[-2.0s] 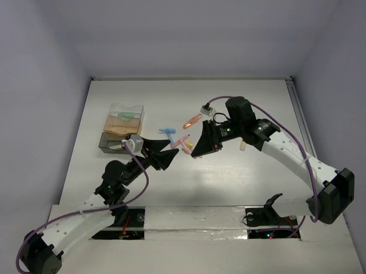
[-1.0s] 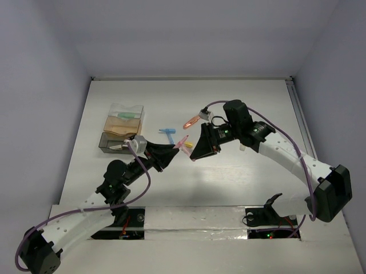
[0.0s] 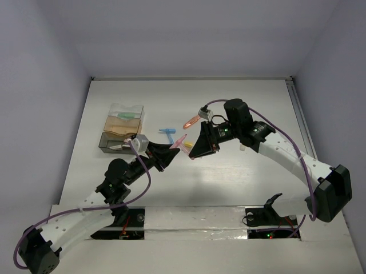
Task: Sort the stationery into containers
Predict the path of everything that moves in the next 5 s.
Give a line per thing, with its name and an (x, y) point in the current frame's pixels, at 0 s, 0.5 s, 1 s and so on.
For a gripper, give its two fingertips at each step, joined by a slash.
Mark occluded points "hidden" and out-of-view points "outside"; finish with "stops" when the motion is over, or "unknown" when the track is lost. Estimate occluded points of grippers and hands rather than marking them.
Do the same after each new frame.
pink highlighter: (180, 144) (176, 143) (178, 142) (181, 143) (182, 143) (181, 143) (180, 142) (179, 141) (176, 141) (174, 139) (173, 135)
robot's left gripper: (176, 145)/(178, 147) (174, 148)/(176, 149) (176, 150)/(177, 151) (178, 152)/(180, 153) (180, 153)/(182, 154) (180, 153)/(182, 154) (179, 150)/(180, 151) stops
robot's right gripper: (189, 156)/(191, 157) (190, 146)/(191, 147) (190, 130)/(191, 131) (189, 128)/(190, 128) (188, 128)/(189, 129) (186, 129)/(188, 130) (186, 129)/(188, 130) (180, 133)/(182, 133) (176, 134)/(178, 134) (173, 137)/(176, 136) (174, 140)/(179, 139)

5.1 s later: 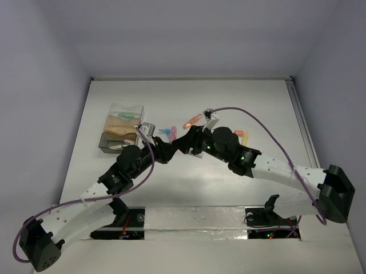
pink highlighter: (173, 135) (165, 109) (125, 102) hidden hidden hidden hidden hidden hidden hidden hidden
robot's left gripper: (176, 144)/(178, 144) (169, 117)/(172, 117) (133, 106)/(134, 104) (133, 108)/(133, 106) (132, 109)/(132, 107) (130, 110)/(130, 108) (129, 113)/(130, 107) (127, 109)/(130, 100) (157, 110)/(164, 106) (161, 129)/(167, 129) (153, 138)/(159, 139)
robot's right gripper: (172, 143)/(181, 141) (194, 143)/(207, 140) (197, 154)/(212, 150) (195, 164)/(208, 159) (195, 165)/(208, 159) (195, 165)/(209, 159) (195, 165)/(209, 159) (196, 165)/(209, 159) (210, 150)/(211, 150) (201, 145)/(205, 145) (180, 130)/(186, 129)

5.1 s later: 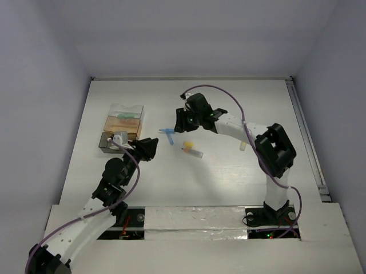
blue highlighter: (169, 134) (169, 134) (167, 134) (166, 134) (170, 131) (176, 124) (173, 123) (171, 126) (169, 128) (168, 131) (167, 131)
robot's left gripper: (151, 138)/(156, 138) (148, 138)/(154, 138) (148, 138)/(153, 138) (147, 138)/(152, 138) (144, 138)/(153, 137) (155, 133)/(160, 134) (157, 130)/(165, 135) (163, 128)/(170, 134) (164, 124)/(172, 130) (166, 124)/(170, 128) (167, 127)/(168, 128)
robot's right gripper: (175, 130)/(181, 129) (170, 139)/(179, 136) (169, 144)/(175, 142) (170, 142)/(171, 142) (175, 141)/(177, 140) (179, 135)/(180, 135) (177, 131)/(176, 132) (176, 135)/(175, 136) (174, 139)/(173, 140) stops

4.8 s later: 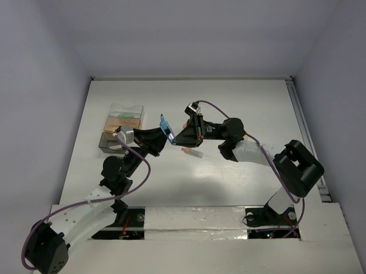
blue highlighter: (168, 130) (165, 134) (165, 138) (167, 141) (170, 146) (172, 147) (171, 147) (171, 148) (172, 146) (171, 144) (163, 135)
robot's left gripper: (167, 126)/(169, 127) (167, 133)/(168, 134) (169, 149)/(170, 150) (170, 151)/(172, 152) (174, 154)/(175, 156) (176, 155)/(177, 156) (176, 155)/(177, 156) (176, 156)/(177, 157) (176, 152)/(177, 153) (177, 153)/(178, 154) (177, 156)/(179, 156)
robot's right gripper: (172, 139)/(171, 140) (171, 140)/(170, 142) (168, 132)/(164, 139) (173, 131)/(173, 133) (178, 129)/(182, 123) (172, 140)/(175, 132) (169, 142)/(169, 139) (168, 144)/(168, 143) (168, 142)/(169, 140) (170, 144)/(171, 142) (172, 146)/(172, 144)

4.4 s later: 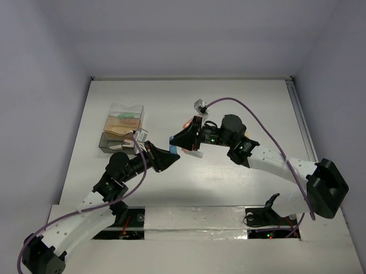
blue highlighter: (173, 146) (165, 136) (157, 127) (149, 118) (141, 110) (140, 109) (137, 111) (135, 114) stops
robot's left gripper: (177, 152)/(178, 153) (177, 156)/(179, 157) (161, 143)/(167, 146) (115, 139)/(132, 146) (110, 141)/(129, 144) (110, 141)/(129, 144) (110, 141)/(130, 144) (110, 141)/(130, 144) (132, 135)/(150, 138) (161, 139)/(169, 141) (155, 139)/(164, 141)
robot's right gripper: (170, 143)/(170, 142) (172, 147)/(172, 145) (156, 133)/(157, 132) (147, 112)/(148, 112) (139, 104)/(140, 104) (138, 102)/(139, 102) (137, 103)/(138, 103) (132, 108)/(140, 107) (161, 112)/(161, 112) (193, 122)/(200, 118) (194, 121)/(200, 110)

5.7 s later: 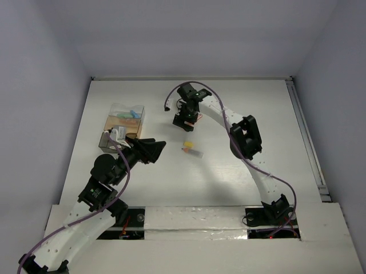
orange highlighter: (193, 121) (195, 121) (197, 120) (198, 120) (199, 120) (197, 117) (201, 103) (199, 110) (194, 116) (190, 118) (188, 118)
robot's left gripper: (155, 139)/(165, 141) (155, 139)/(164, 141) (154, 139)/(163, 142) (154, 139)/(163, 142) (155, 139)/(164, 142) (158, 141)/(167, 144) (165, 140)/(173, 142) (173, 136)/(181, 139) (179, 133)/(190, 137) (180, 127)/(192, 132) (184, 128)/(187, 129)
robot's right gripper: (187, 131)/(190, 119) (187, 127)/(188, 120) (187, 123)/(191, 112) (195, 123)/(198, 111) (194, 123)/(196, 117) (191, 116)/(193, 113) (197, 96)/(200, 95) (200, 104)/(203, 104) (194, 107)/(196, 107) (190, 110)/(192, 110) (187, 110)/(189, 111)

